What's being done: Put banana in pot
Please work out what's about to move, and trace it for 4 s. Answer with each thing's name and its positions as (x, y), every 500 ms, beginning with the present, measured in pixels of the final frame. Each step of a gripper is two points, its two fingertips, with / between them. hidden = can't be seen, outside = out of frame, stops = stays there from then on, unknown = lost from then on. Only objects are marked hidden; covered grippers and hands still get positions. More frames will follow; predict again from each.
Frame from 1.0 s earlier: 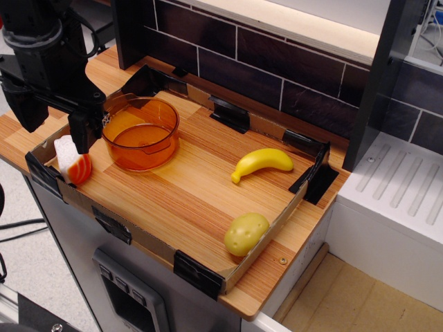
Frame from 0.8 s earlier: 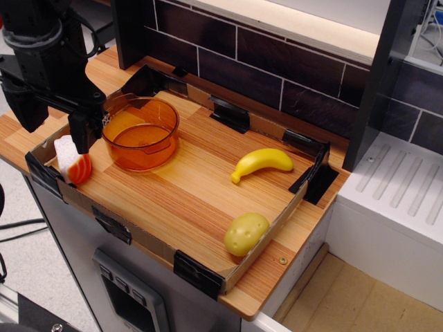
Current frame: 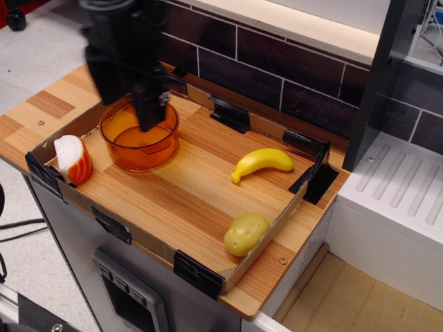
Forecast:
yellow toy banana: (262, 161) (262, 161) (262, 161) (262, 162) (265, 165) (241, 130) (171, 97) (147, 109) (139, 129)
black robot gripper: (110, 103)/(147, 130) (177, 117)/(204, 146) (215, 134)/(242, 164) (239, 151)/(264, 181) (252, 162)/(267, 181) (227, 126)/(242, 144) (154, 95)/(171, 112) (127, 99)/(145, 116) (115, 104)/(134, 122)

